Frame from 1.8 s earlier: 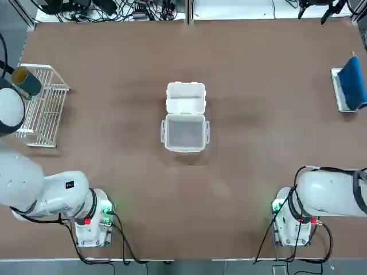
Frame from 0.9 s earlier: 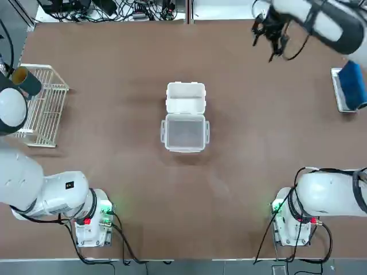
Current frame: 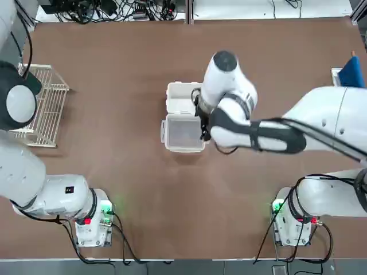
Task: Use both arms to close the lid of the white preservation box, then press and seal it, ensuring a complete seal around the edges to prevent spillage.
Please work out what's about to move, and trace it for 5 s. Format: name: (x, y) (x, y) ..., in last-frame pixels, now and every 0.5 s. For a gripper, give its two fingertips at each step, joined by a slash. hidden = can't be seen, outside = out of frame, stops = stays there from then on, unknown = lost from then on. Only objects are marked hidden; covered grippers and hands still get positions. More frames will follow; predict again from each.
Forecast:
left gripper: (77, 17)/(80, 9) (105, 33)/(107, 22) (115, 47)/(118, 33) (117, 48)/(120, 35) (116, 48)/(119, 34) (113, 48)/(116, 34) (109, 47)/(112, 34) (109, 47)/(112, 34) (110, 47)/(113, 34) (109, 46)/(112, 33) (108, 43)/(111, 32)
right gripper: (196, 116)/(202, 139) (192, 125)/(196, 148) (192, 128)/(195, 150) (189, 135)/(192, 157) (188, 140)/(190, 159) (187, 143)/(188, 158) (185, 147)/(187, 160) (185, 150)/(186, 161) (185, 150)/(186, 157) (184, 148)/(185, 153) (183, 146)/(184, 150)

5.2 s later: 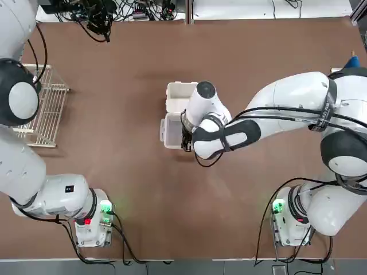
translucent white box lid: (185, 131) (184, 129) (183, 120) (184, 107) (183, 108) (183, 108) (183, 107) (183, 107) (183, 103) stops
right gripper: (182, 145)/(183, 149) (182, 142)/(183, 146) (181, 131)/(182, 135) (182, 116)/(183, 120) (181, 117)/(182, 121) (181, 115)/(182, 119) (181, 112)/(182, 115) (181, 109)/(182, 112) (181, 103)/(182, 106) (182, 98)/(183, 101) (184, 93)/(185, 96)

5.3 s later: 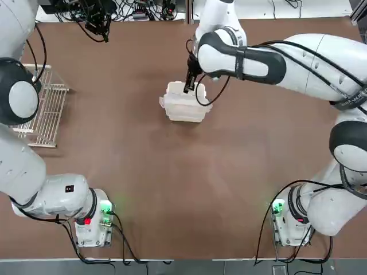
left gripper: (107, 42)/(108, 33) (107, 42)/(108, 34) (107, 43)/(109, 35) (109, 45)/(110, 39) (116, 52)/(118, 46) (127, 62)/(128, 57) (142, 76)/(143, 72) (153, 87)/(155, 82) (158, 93)/(160, 90) (160, 96)/(162, 92) (162, 97)/(164, 94)
right gripper: (185, 91)/(186, 93) (185, 82)/(187, 84) (187, 74)/(189, 76) (189, 71)/(191, 73) (188, 80)/(190, 82) (187, 86)/(189, 88) (186, 88)/(188, 90) (182, 90)/(184, 92) (179, 93)/(181, 95) stops

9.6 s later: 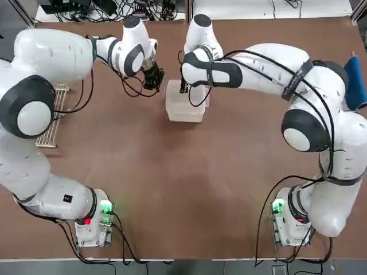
left gripper: (158, 92)/(160, 89) (160, 75)/(162, 72) (183, 78)/(185, 76) (191, 84)/(193, 82) (198, 91)/(201, 89) (199, 91)/(201, 89) (199, 91)/(201, 89) (199, 91)/(201, 89) (199, 91)/(201, 89) (192, 87)/(194, 86) (179, 80)/(182, 79)
right gripper: (181, 91)/(182, 93) (196, 76)/(198, 78) (217, 76)/(218, 77) (215, 85)/(216, 87) (213, 95)/(214, 97) (208, 99)/(210, 102) (207, 101)/(208, 103) (206, 101)/(208, 103) (205, 101)/(207, 104) (212, 88)/(214, 90) (214, 62)/(216, 64)

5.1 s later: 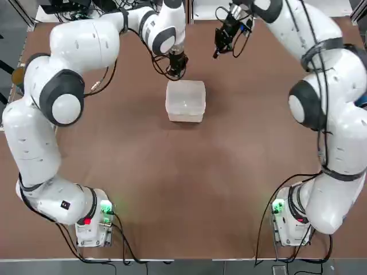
left gripper: (177, 78)/(179, 77) (172, 83)/(174, 82) stops
right gripper: (214, 56)/(216, 58) (202, 57)/(204, 58) (189, 72)/(190, 74) (187, 77)/(189, 78) (186, 79)/(188, 80) stops

